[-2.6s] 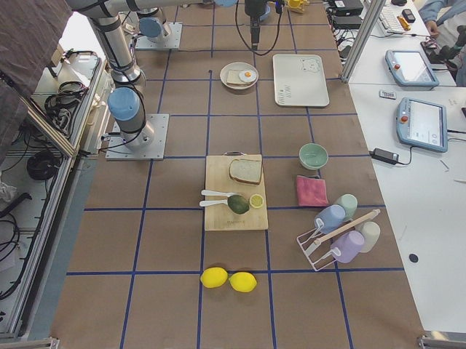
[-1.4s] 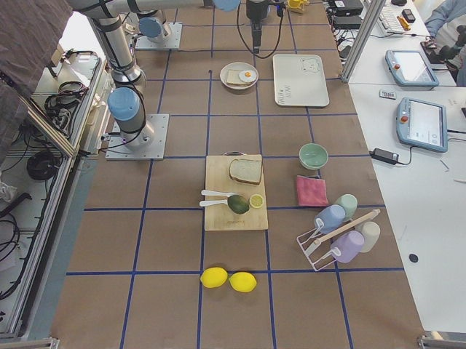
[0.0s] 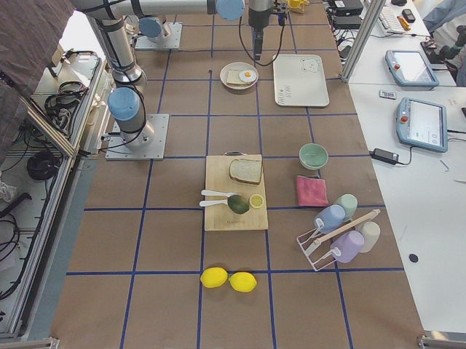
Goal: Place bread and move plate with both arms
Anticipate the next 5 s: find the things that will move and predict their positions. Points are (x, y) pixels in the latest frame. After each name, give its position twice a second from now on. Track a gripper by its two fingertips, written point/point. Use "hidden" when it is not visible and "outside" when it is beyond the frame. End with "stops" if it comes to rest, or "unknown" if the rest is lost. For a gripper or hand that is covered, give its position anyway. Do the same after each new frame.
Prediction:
brown-crusted bread slice: (245, 171) (245, 171) (245, 171) (245, 171) (245, 171) (245, 171) (245, 171) (245, 168) (250, 137) (254, 106) (252, 88)
robot's right gripper: (257, 47)/(257, 61) (261, 63)/(260, 77) (264, 113)/(262, 126) (260, 140)/(259, 153) (254, 152)/(253, 160) (249, 159)/(248, 167) (246, 160)/(245, 167) (245, 163)/(245, 164) (251, 153)/(251, 154) (262, 107)/(262, 107) (247, 67)/(247, 67)

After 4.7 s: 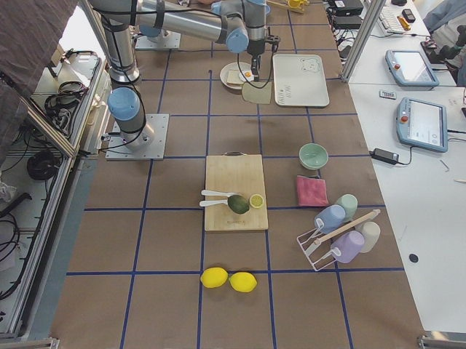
brown-crusted bread slice: (256, 92) (249, 84) (243, 77) (237, 70) stops
robot's left gripper: outside outside outside outside outside outside outside/(249, 7) (247, 20)/(248, 27) (248, 43)/(247, 50) (245, 58)/(243, 64) (246, 59)/(245, 64)
robot's right gripper: (258, 85)/(258, 85) (240, 62)/(240, 62) (237, 60)/(237, 60) (236, 59)/(236, 59) (244, 49)/(242, 57) (267, 51)/(269, 64) (268, 44)/(274, 57) (266, 36)/(268, 50) stops

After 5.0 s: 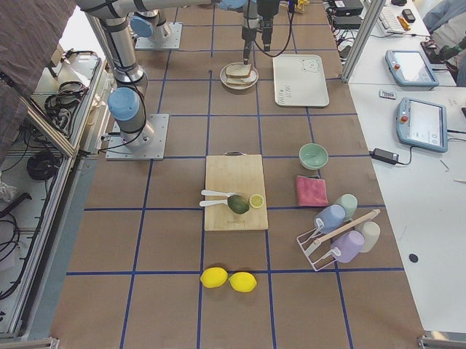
brown-crusted bread slice: (238, 71) (238, 71) (238, 71) (238, 71) (238, 71) (243, 68) (250, 64) (262, 62) (283, 61) (297, 64) (301, 70)
round cream plate: (239, 76) (239, 76) (239, 76) (239, 76) (239, 76) (244, 73) (251, 69) (264, 66) (286, 66) (300, 68) (304, 73)
pale bread slice: (238, 78) (238, 78) (238, 78) (238, 78) (238, 78) (243, 75) (250, 71) (263, 68) (285, 68) (299, 70) (303, 76)
fried egg: (248, 75) (248, 75) (248, 75) (248, 75) (248, 75) (253, 72) (260, 68) (273, 65) (294, 64) (308, 66) (312, 72)
robot's left gripper: (246, 59)/(245, 64) (250, 57)/(248, 62) (248, 59)/(247, 63) (245, 61)/(244, 65) (244, 63)/(243, 66) (244, 66)/(244, 66) (249, 60)/(249, 60) (260, 51)/(260, 51) (286, 49)/(286, 49) (300, 57)/(300, 58) (302, 63)/(302, 63)

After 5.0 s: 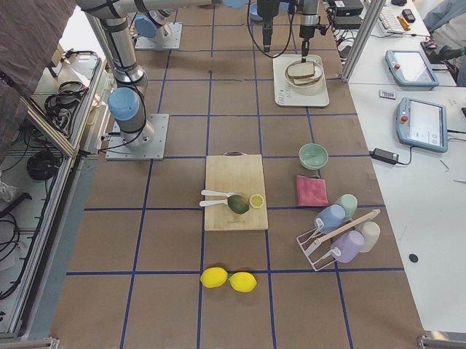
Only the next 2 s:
robot's left gripper: (302, 63)/(302, 63) (300, 58)/(301, 62) (295, 35)/(296, 42) (281, 2)/(283, 9) outside

